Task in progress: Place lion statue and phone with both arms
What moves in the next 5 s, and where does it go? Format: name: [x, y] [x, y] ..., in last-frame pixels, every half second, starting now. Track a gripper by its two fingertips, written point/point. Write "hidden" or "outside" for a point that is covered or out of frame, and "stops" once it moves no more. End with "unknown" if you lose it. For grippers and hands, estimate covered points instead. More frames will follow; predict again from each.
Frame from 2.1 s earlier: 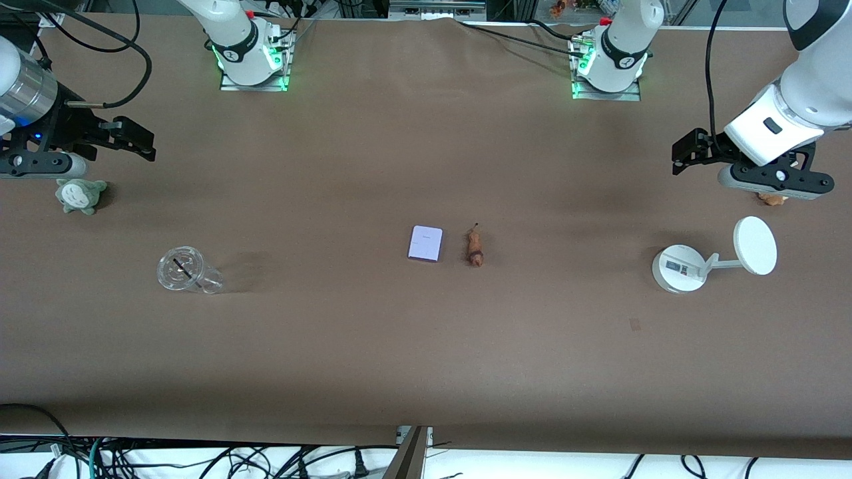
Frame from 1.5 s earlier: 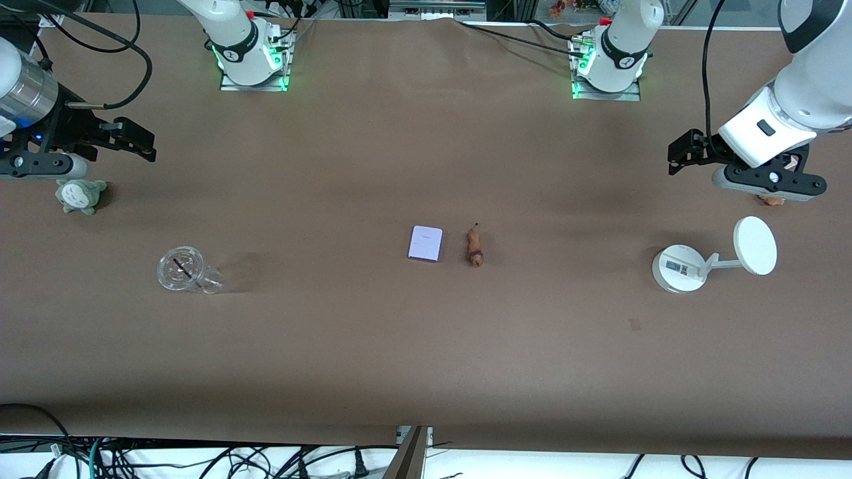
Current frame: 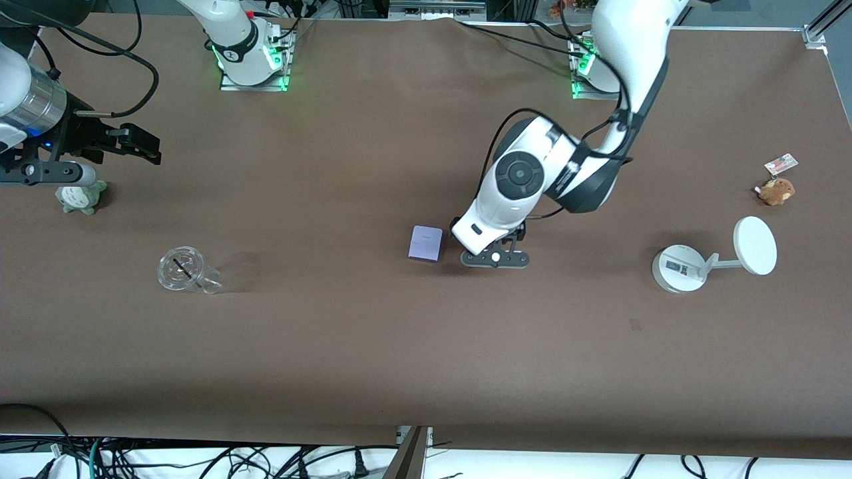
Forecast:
robot's left gripper: [464, 238]/[502, 240] [462, 252]/[498, 254] [457, 249]/[487, 251] [478, 260]/[492, 260] [570, 265]/[586, 265] [634, 281]/[649, 282] [617, 278]/[631, 280] [612, 279]/[639, 282] [643, 273]/[688, 277] [671, 226]/[726, 230] [701, 197]/[755, 197]
robot's right gripper: [104, 159]/[157, 160] [104, 159]/[157, 160] [104, 159]/[156, 160] [110, 157]/[162, 157] [145, 156]/[195, 152] [231, 175]/[277, 174] [305, 205]/[347, 210] [346, 226]/[384, 231] [374, 238]/[410, 243] [385, 243]/[421, 248] [398, 247]/[433, 249]

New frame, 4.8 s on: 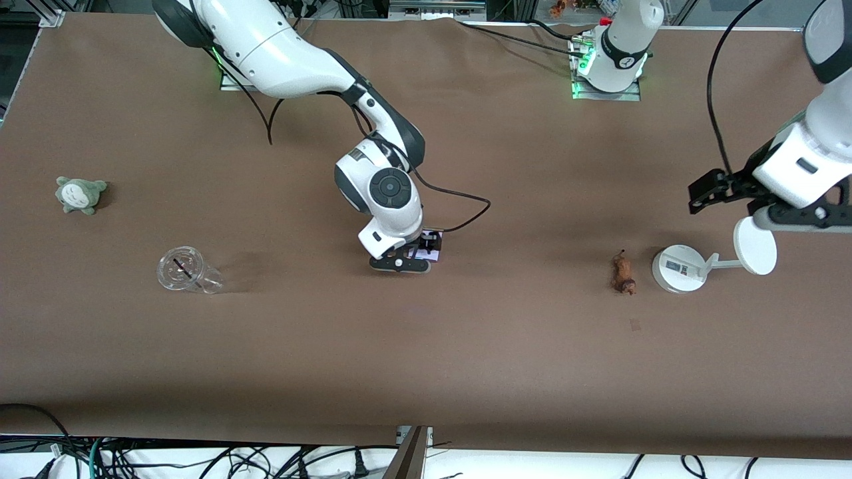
lavender folded phone: [426, 243] [426, 243] [426, 243] [426, 243] [426, 243] hidden hidden [301, 267] [282, 269] [269, 272] [259, 275]
robot's left gripper: [691, 209]/[745, 210] [700, 172]/[754, 173] [691, 171]/[744, 173] [690, 165]/[744, 166] [689, 163]/[742, 165] [688, 161]/[741, 163] stops
robot's right gripper: [393, 247]/[427, 250] [405, 246]/[439, 247] [405, 249]/[439, 249] [409, 250]/[442, 250] [412, 250]/[446, 249] [405, 258]/[435, 258] [356, 273]/[388, 275] [300, 271]/[334, 273] [251, 275]/[286, 276] [250, 278]/[281, 279] [245, 281]/[276, 282]

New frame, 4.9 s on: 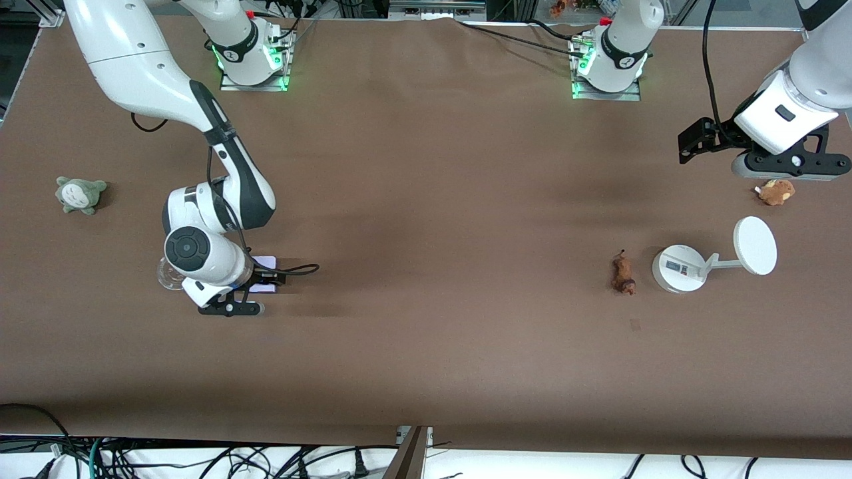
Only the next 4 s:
robot's right gripper: [245, 281]/[276, 282] [242, 285]/[272, 286] [234, 287]/[265, 287] [235, 287]/[270, 286] [213, 262]/[255, 261] [150, 191]/[201, 192] [110, 159]/[162, 165] [102, 154]/[153, 155] [74, 141]/[126, 144]

